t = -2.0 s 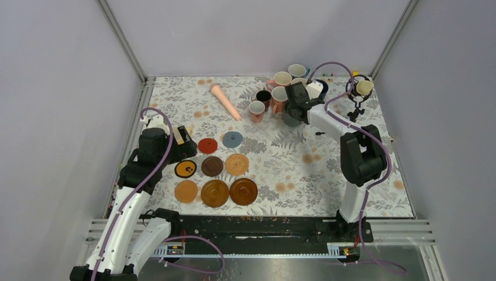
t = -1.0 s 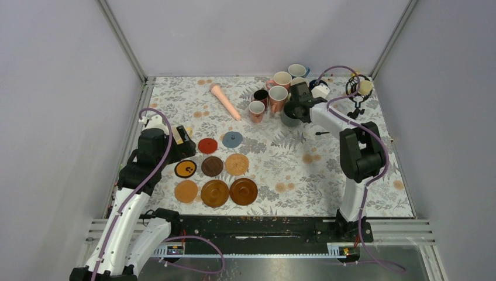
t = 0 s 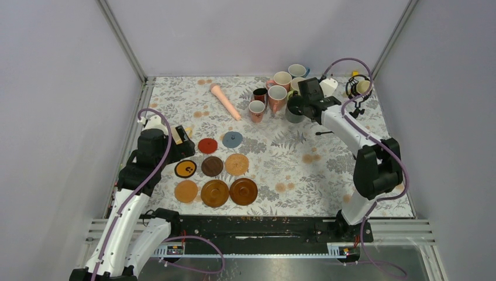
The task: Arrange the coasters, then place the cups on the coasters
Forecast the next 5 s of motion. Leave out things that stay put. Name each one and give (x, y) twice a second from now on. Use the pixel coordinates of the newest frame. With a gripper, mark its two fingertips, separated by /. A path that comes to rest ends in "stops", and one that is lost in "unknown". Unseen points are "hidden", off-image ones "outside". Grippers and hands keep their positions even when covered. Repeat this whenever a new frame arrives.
dark green mug: (295, 109) (284, 134) (270, 153) (256, 170) (243, 184) stops
robot's right gripper: (309, 110)/(309, 110) (307, 128)/(307, 128) (275, 164)/(275, 164) (265, 180)/(265, 180) (260, 184)/(260, 185) (258, 188)/(258, 188) (251, 184)/(258, 190) (245, 172)/(257, 174) (254, 153)/(268, 148) (274, 110)/(286, 107) (268, 106)/(275, 110)

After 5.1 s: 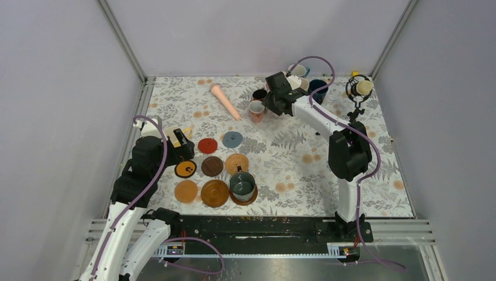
small pink mug: (257, 111) (257, 111) (256, 111) (255, 110) (247, 117) (230, 136) (223, 150) (218, 157) (217, 162) (204, 159) (186, 157)
robot's left gripper: (169, 149)/(193, 143) (170, 149)/(193, 143) (170, 149)/(193, 143) (170, 149)/(193, 143) (172, 149)/(195, 144) (192, 150)/(210, 143) (200, 148)/(214, 143) (204, 150)/(215, 148) (211, 154)/(213, 153) (195, 154)/(196, 154) (176, 159)/(177, 158)
robot's right gripper: (266, 104)/(273, 108) (261, 109)/(267, 114) (261, 109)/(264, 112) (264, 115)/(265, 116) (254, 113)/(255, 114) (240, 139)/(241, 139) (230, 149)/(231, 149) (229, 150)/(230, 150) (225, 152)/(226, 151) (213, 154)/(232, 148) (240, 155)/(259, 149)

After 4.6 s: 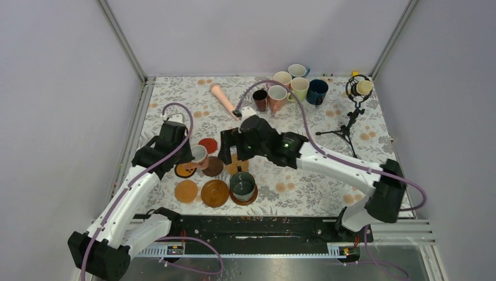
small pink mug: (198, 157) (181, 158) (181, 160) stops
small dark brown cup: (260, 99) (260, 99) (260, 99) (260, 99) (260, 99) (260, 99) (260, 99) (260, 99) (260, 101) (258, 103) (237, 127)
robot's left gripper: (189, 154)/(190, 154) (171, 157)/(172, 156) (173, 160)/(174, 160) (172, 162)/(173, 161) (171, 162)/(175, 161) (158, 159)/(177, 149) (165, 157)/(187, 147) (171, 154)/(192, 146) (173, 155)/(194, 147) (172, 155)/(193, 147) (167, 148)/(188, 139)
robot's right gripper: (219, 156)/(240, 149) (245, 155)/(264, 149) (252, 149)/(271, 145) (253, 148)/(272, 144) (256, 146)/(274, 142) (261, 141)/(280, 136) (250, 106)/(264, 99) (249, 101)/(260, 93) (253, 103)/(258, 99) (254, 107)/(254, 107) (243, 118)/(243, 118)

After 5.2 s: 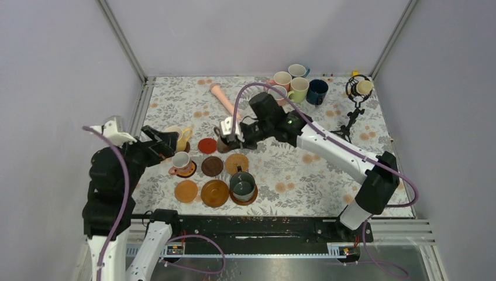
small dark brown cup: (226, 142) (209, 172) (191, 178) (185, 186) (184, 188) stops
robot's left gripper: (155, 140)/(177, 131) (133, 143)/(155, 132) (122, 144)/(145, 131) (123, 145)/(146, 132) (125, 146)/(147, 132) (124, 146)/(147, 132) (126, 146)/(149, 132) (130, 144)/(152, 132) (132, 143)/(155, 131) (132, 143)/(155, 131) (126, 144)/(149, 130)
robot's right gripper: (229, 148)/(229, 148) (200, 182)/(200, 182) (185, 183)/(185, 183) (184, 192)/(184, 192) (186, 193)/(186, 193) (186, 193)/(186, 193) (187, 194)/(185, 192) (183, 194)/(180, 190) (181, 193)/(177, 189) (186, 197)/(181, 191) (190, 198)/(185, 193)

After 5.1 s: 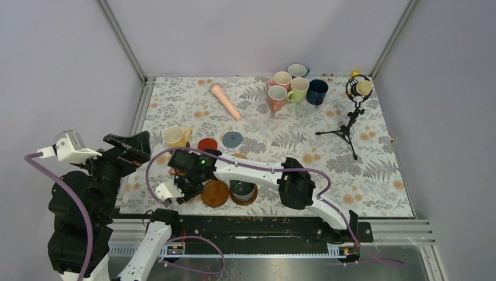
tall pink patterned mug: (277, 99) (277, 99) (277, 99) (277, 99) (277, 99) (277, 99) (277, 99) (277, 99) (275, 100) (264, 112) (277, 108)
robot's left gripper: (124, 143)/(147, 130) (123, 143)/(146, 130) (124, 144)/(147, 130) (125, 144)/(148, 130) (125, 144)/(148, 130) (152, 136)/(174, 128) (181, 146)/(202, 144) (183, 151)/(204, 150) (182, 151)/(203, 150) (179, 151)/(201, 149) (175, 151)/(197, 148)
robot's right gripper: (189, 198)/(186, 193) (186, 196)/(186, 195) (185, 196)/(184, 195) (184, 196)/(182, 194) (186, 199)/(175, 183) (204, 159)/(205, 138) (260, 102)/(275, 95) (265, 97)/(274, 92) (269, 99)/(270, 98) (266, 94)/(266, 94) (256, 97)/(263, 91)

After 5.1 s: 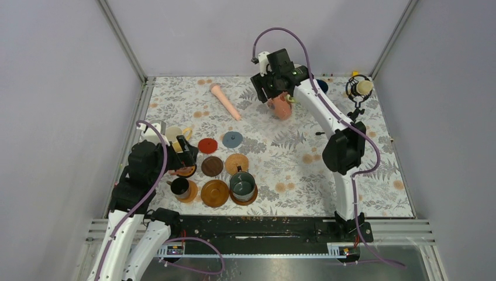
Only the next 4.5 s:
tall pink patterned mug: (281, 107) (281, 107) (280, 108) (279, 109) (279, 111) (272, 112) (260, 113) (249, 119) (246, 124) (233, 122)
robot's left gripper: (175, 151)/(197, 148) (174, 151)/(197, 148) (175, 151)/(198, 148) (176, 151)/(199, 148) (177, 151)/(199, 147) (187, 136)/(205, 133) (216, 124)/(228, 116) (229, 120)/(238, 111) (237, 122)/(237, 122) (226, 120)/(227, 120)
robot's right gripper: (260, 99)/(272, 91) (268, 113)/(283, 101) (275, 118)/(288, 104) (278, 116)/(288, 103) (277, 122)/(287, 109) (268, 117)/(279, 103) (259, 131)/(267, 114) (250, 133)/(258, 114) (249, 138)/(256, 118) (255, 145)/(266, 123)

